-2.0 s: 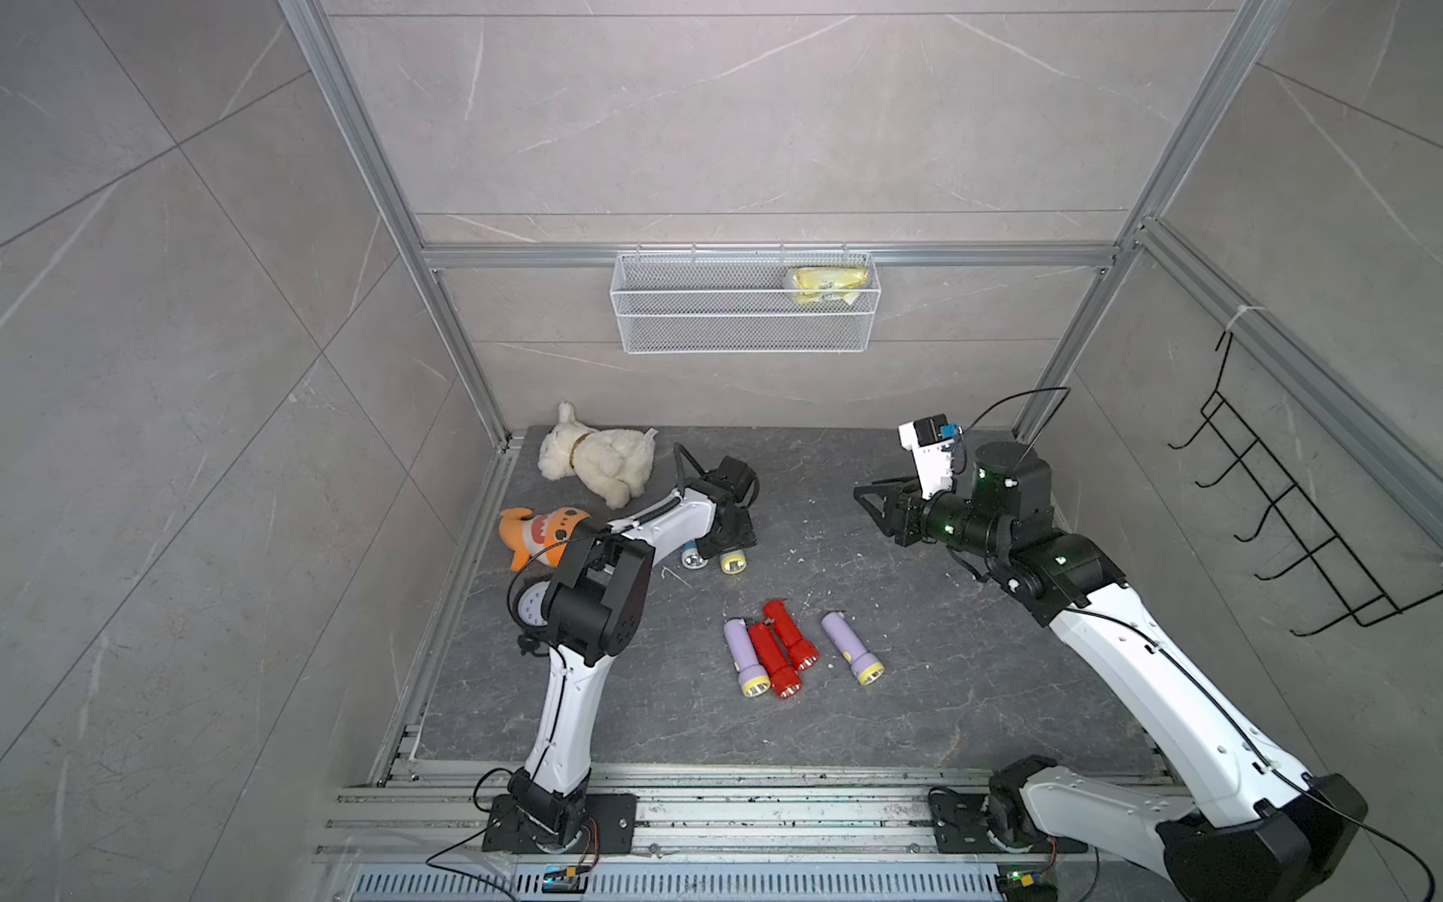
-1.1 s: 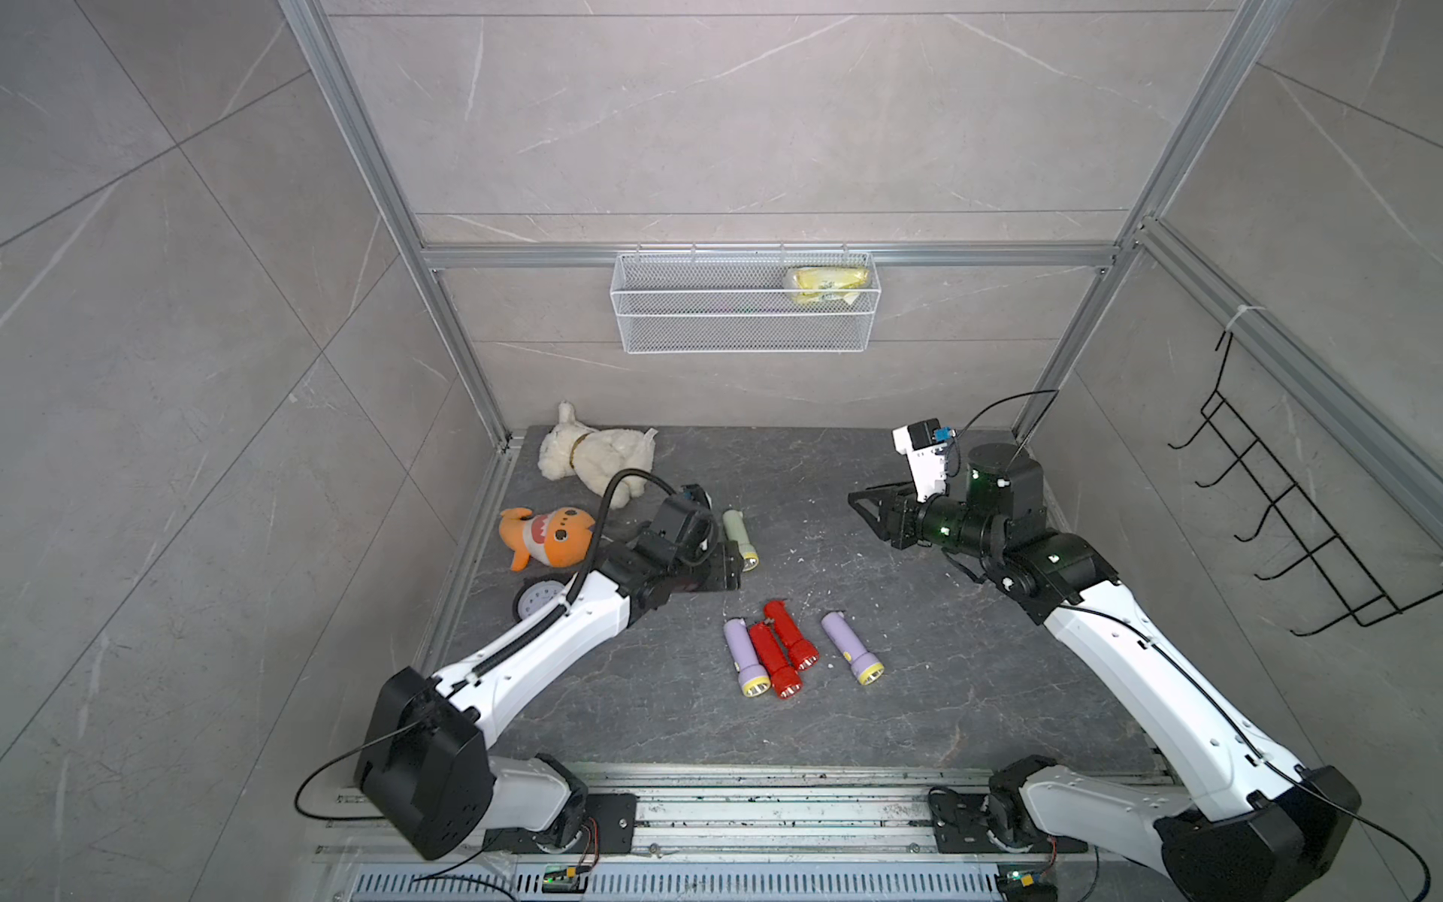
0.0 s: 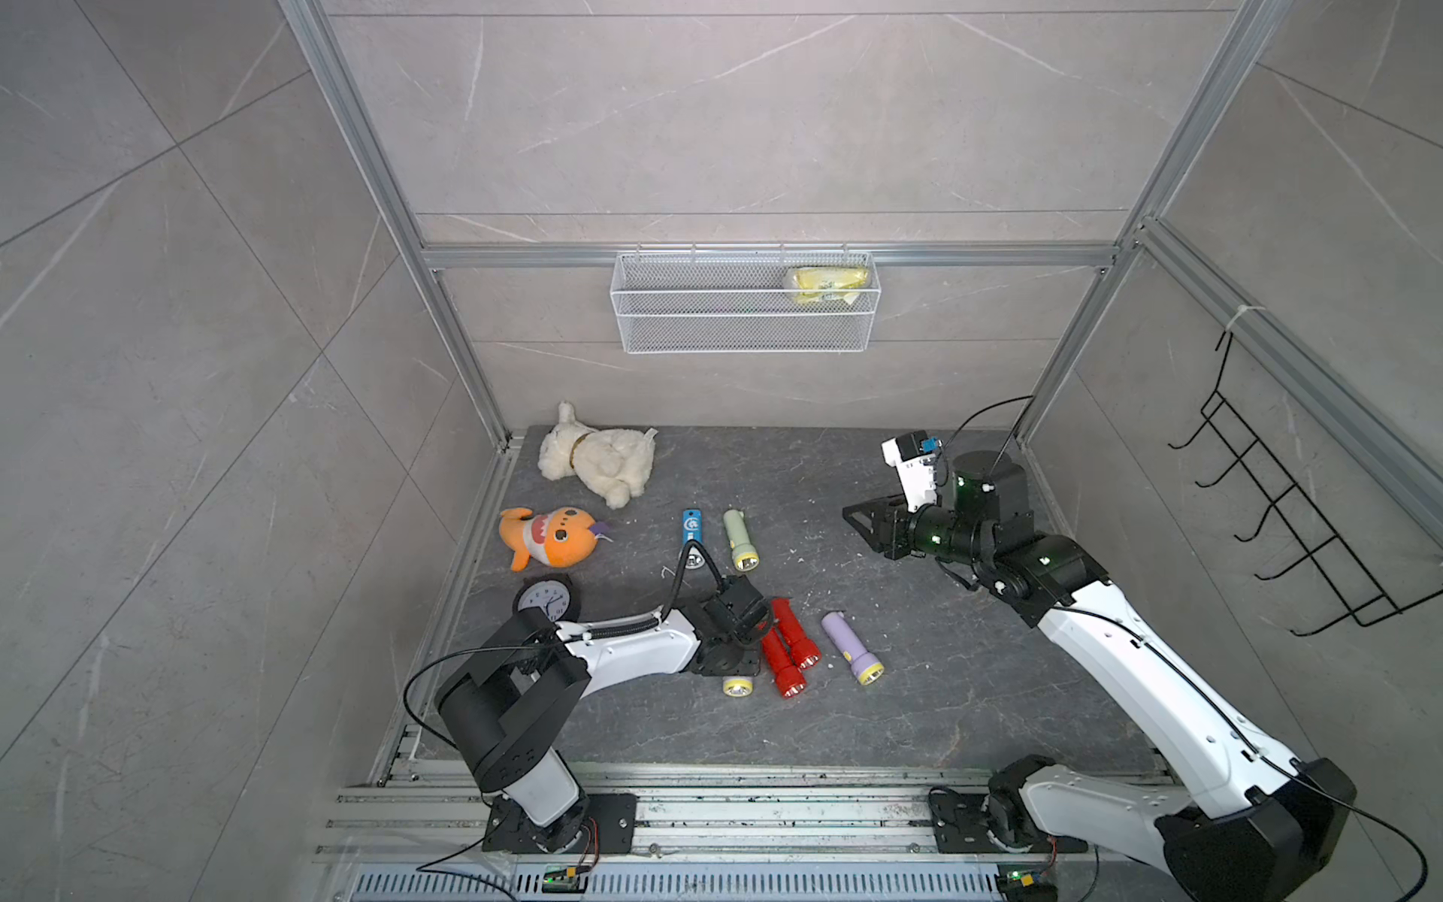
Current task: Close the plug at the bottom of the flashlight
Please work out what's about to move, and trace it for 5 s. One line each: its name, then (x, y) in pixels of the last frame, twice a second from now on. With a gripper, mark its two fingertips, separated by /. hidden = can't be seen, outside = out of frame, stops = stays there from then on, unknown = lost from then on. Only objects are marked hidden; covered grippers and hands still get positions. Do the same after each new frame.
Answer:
purple flashlight: (737, 656) (728, 656) (710, 661) (697, 680) (694, 690) (695, 692) (695, 692) (694, 691) (690, 686) (706, 618) (721, 582)
robot's left gripper: (726, 659)/(751, 660) (720, 668)/(745, 671) (699, 651)/(723, 659) (703, 610)/(705, 611) (716, 602)/(741, 627) (693, 661)/(714, 687) (685, 671)/(709, 701) (676, 687)/(694, 713) (675, 689)/(685, 705) (695, 616)/(708, 633) (720, 556)/(737, 572)
robot's right gripper: (844, 512)/(860, 507) (843, 516)/(859, 512) (842, 517)/(858, 512) (831, 509)/(846, 505) (830, 510)/(846, 505) (830, 517)/(846, 511) (830, 515)/(845, 509) (833, 515)/(848, 509) (834, 512)/(849, 507) (836, 510)/(851, 505) (817, 495)/(828, 490)

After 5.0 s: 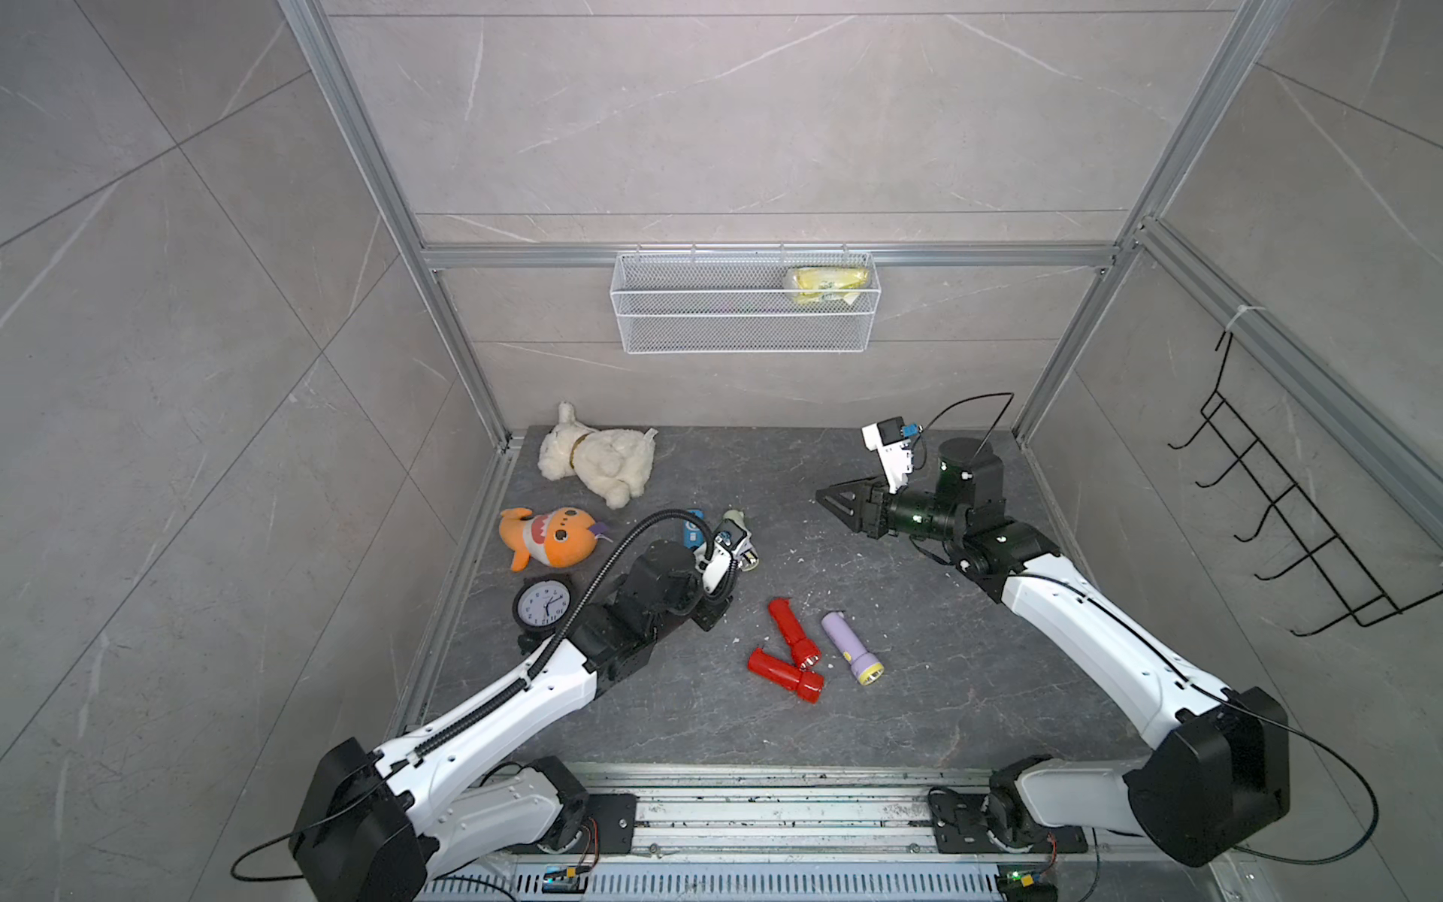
purple flashlight: (721, 582) (736, 584) (740, 597) (740, 606) (741, 612) stops
robot's left gripper: (720, 556)/(737, 572) (742, 575)/(753, 596) (753, 593)/(758, 615) (751, 601)/(755, 623) (751, 605)/(755, 628) stops
robot's right gripper: (817, 494)/(827, 490) (781, 530)/(785, 517) (761, 550)/(761, 531) (750, 583)/(748, 563) (743, 576)/(742, 555) (747, 591)/(743, 568) (746, 586)/(742, 562) (738, 594)/(735, 572) (737, 591)/(733, 569) stops

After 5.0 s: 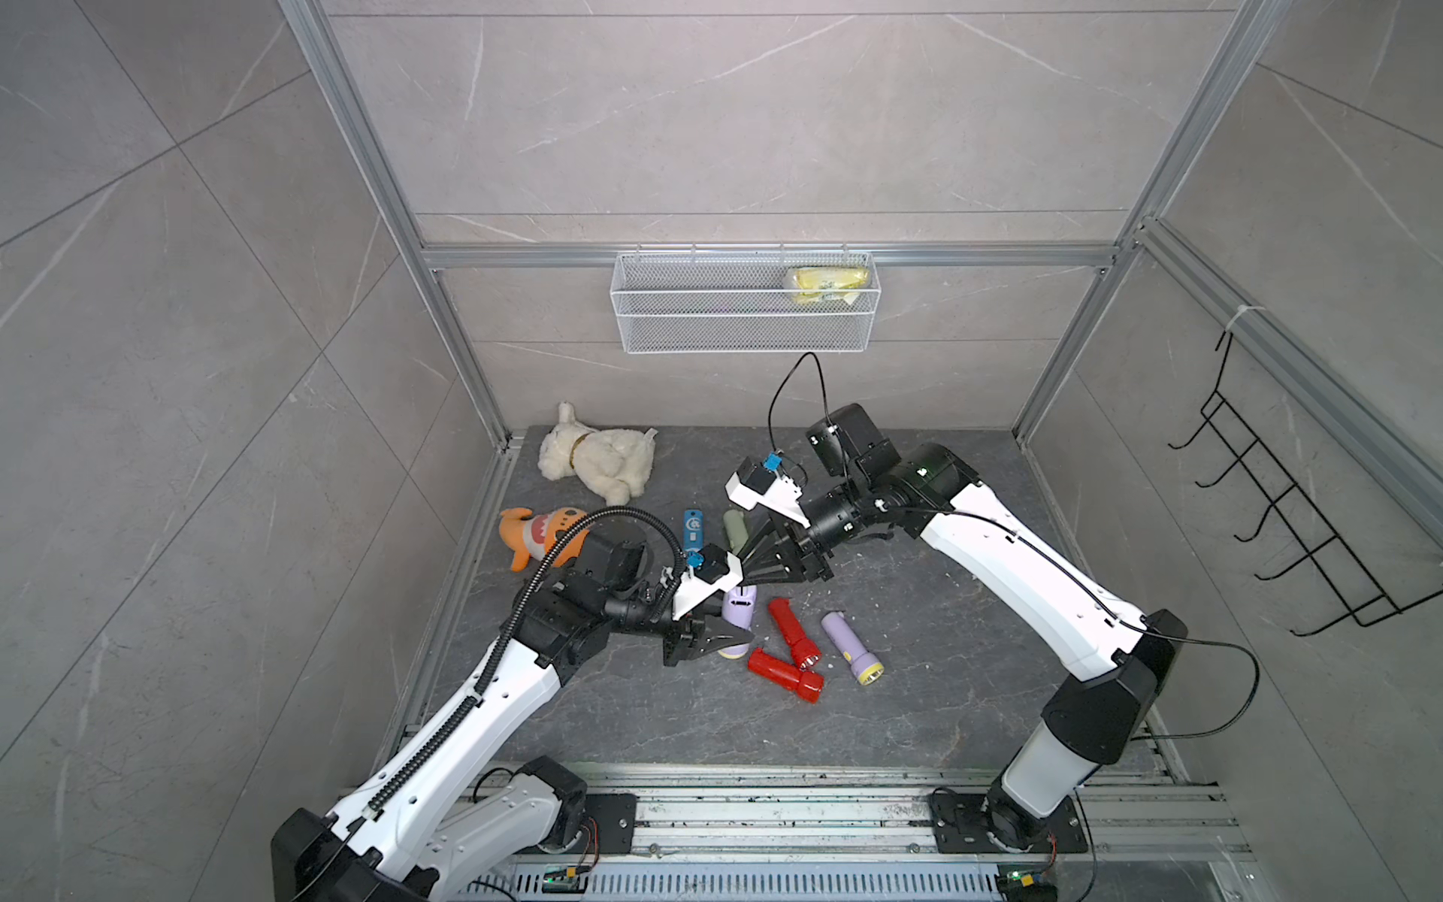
purple flashlight: (737, 618) (735, 618) (737, 616) (737, 617) (736, 617) (736, 614) (735, 607) hidden (665, 548) (741, 519) (784, 526)
robot's left gripper: (747, 611)/(750, 635) (744, 612)/(748, 636) (745, 610)/(749, 633) (746, 610)/(750, 633) (745, 610)/(748, 634) (744, 608)/(748, 631) (743, 602)/(749, 625) (670, 543)/(690, 548) (662, 559)/(680, 556) (752, 494)/(770, 491) (786, 544)/(803, 539)
robot's right gripper: (735, 582)/(732, 573) (735, 577)/(733, 570) (741, 574)/(736, 558) (737, 587)/(732, 569) (735, 580)/(733, 572) (739, 563)/(736, 550) (746, 542)/(749, 532) (819, 492)/(832, 485) (827, 492)/(841, 486) (841, 486)/(857, 481) (853, 492)/(869, 487)

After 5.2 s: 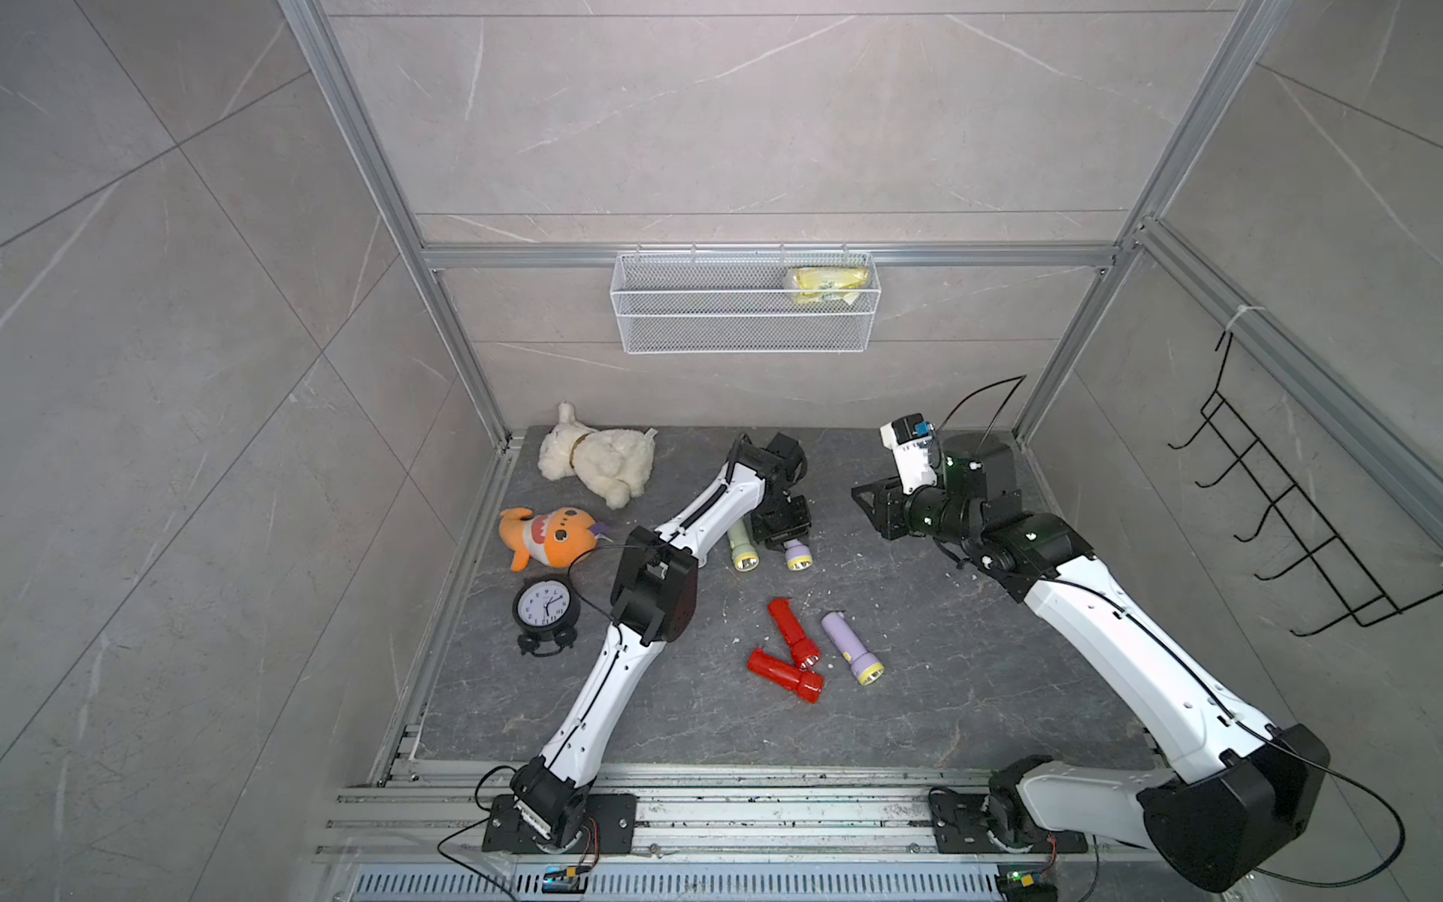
red flashlight: (785, 674) (785, 674) (785, 674) (785, 674) (785, 674) (786, 673) (789, 671) (785, 671) (763, 674) (728, 676) (741, 687)
robot's left gripper: (790, 549)/(807, 544) (784, 561)/(809, 553) (771, 546)/(819, 532) (742, 505)/(802, 506) (733, 594)/(776, 581) (749, 661)/(788, 639) (771, 691)/(803, 663) (803, 680)/(812, 670) (756, 678)/(773, 671) (707, 676)/(725, 685) (731, 686)/(744, 700)

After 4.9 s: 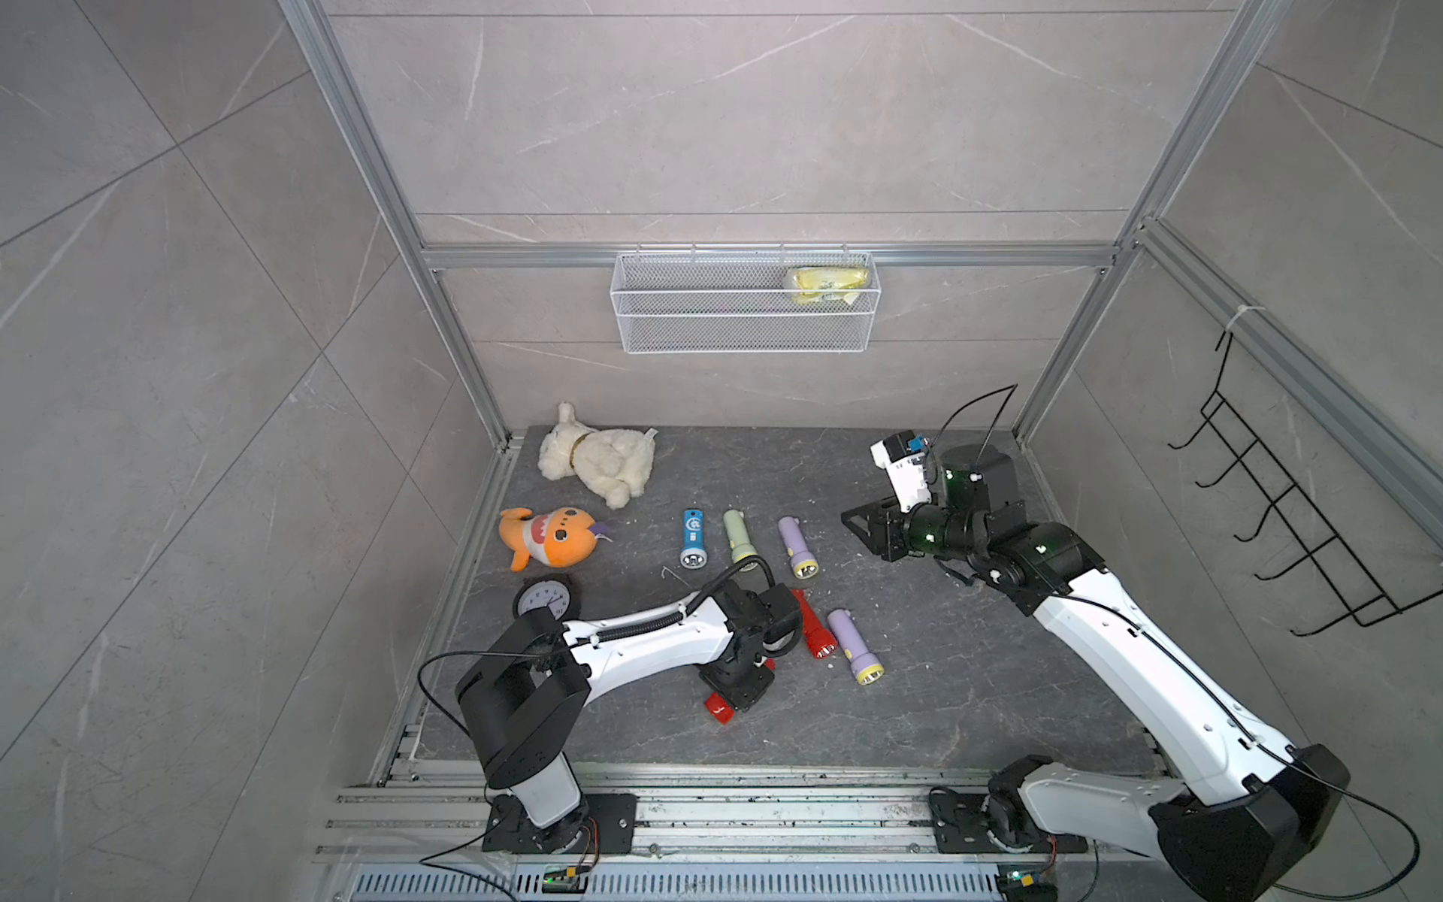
red flashlight: (740, 688) (751, 683) (752, 674) (756, 612) (745, 571) (743, 573) (745, 589) (749, 604) stops
robot's left gripper: (726, 686)/(740, 700) (739, 680)/(751, 694) (740, 679)/(753, 689) (745, 616)/(758, 629) (731, 557)/(745, 573) (732, 549)/(746, 565) (745, 579)/(754, 601) (747, 598)/(754, 621) (755, 603)/(755, 627) stops
robot's right gripper: (843, 517)/(858, 511) (846, 515)/(862, 509) (848, 513)/(865, 508) (848, 511)/(865, 505) (815, 494)/(829, 491) (777, 511)/(793, 504) (766, 529)/(770, 514) (766, 553)/(767, 533) (775, 592)/(766, 570) (775, 579)/(760, 555) (774, 587)/(758, 569)

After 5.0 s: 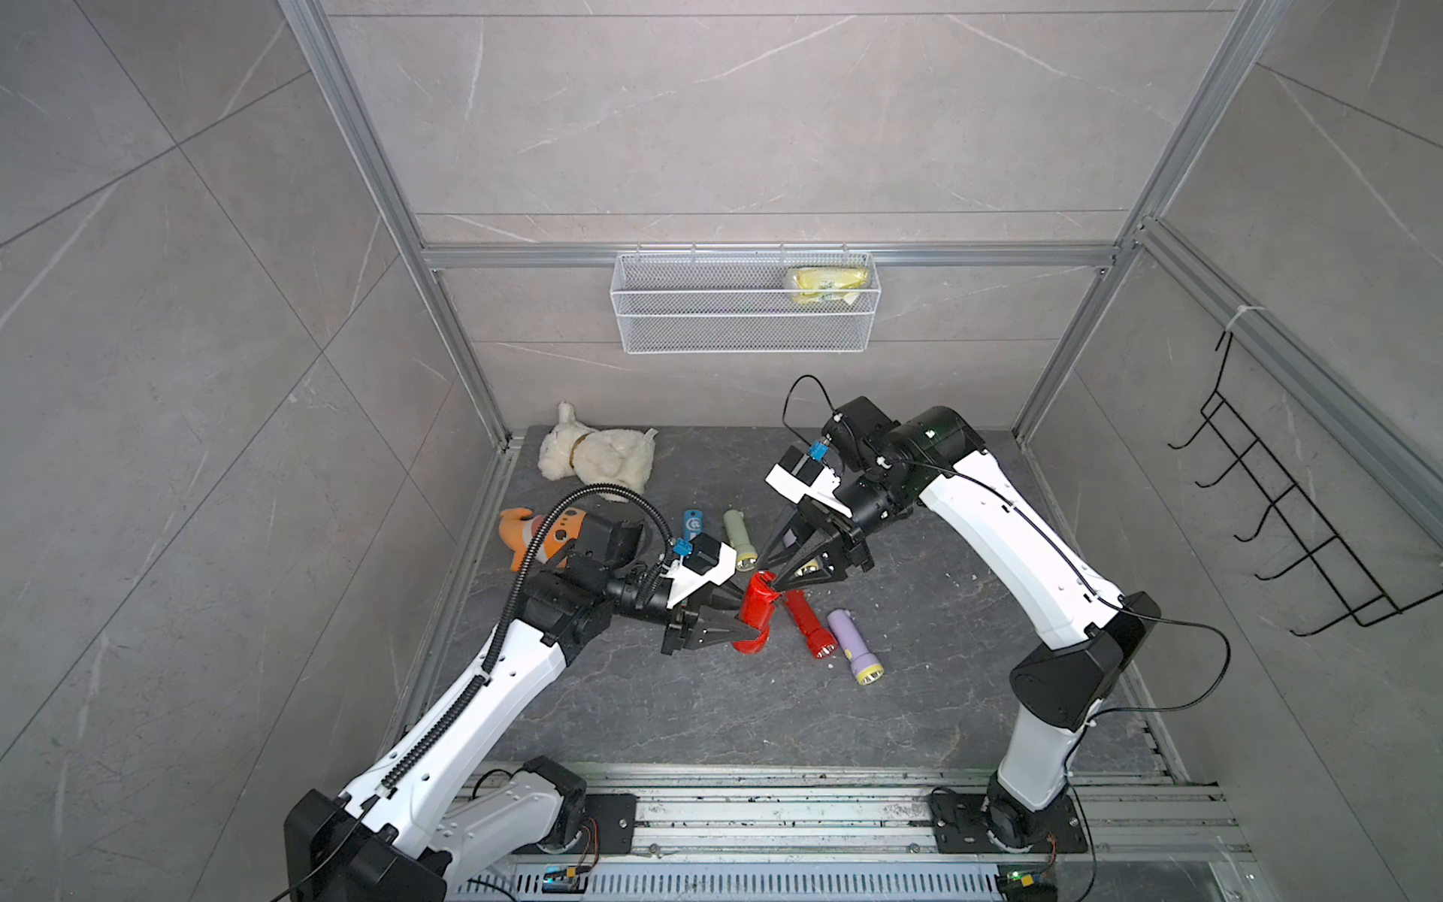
red flashlight: (755, 611) (755, 613) (755, 617) (755, 616) (754, 580) (745, 510) (771, 497) (839, 528) (842, 550) stops
robot's left gripper: (757, 608)/(755, 631) (757, 610)/(754, 633) (756, 612)/(754, 635) (755, 611)/(753, 635) (754, 599)/(754, 622) (730, 505)/(745, 515) (770, 491)/(785, 488) (847, 536)/(863, 530) (845, 562)/(859, 555) stops
robot's right gripper: (774, 587)/(758, 569) (765, 589)/(751, 574) (759, 584)/(752, 576) (748, 572)/(746, 571) (758, 536)/(750, 526) (818, 492)/(825, 484) (906, 486)/(917, 484) (905, 495)/(916, 493) stops

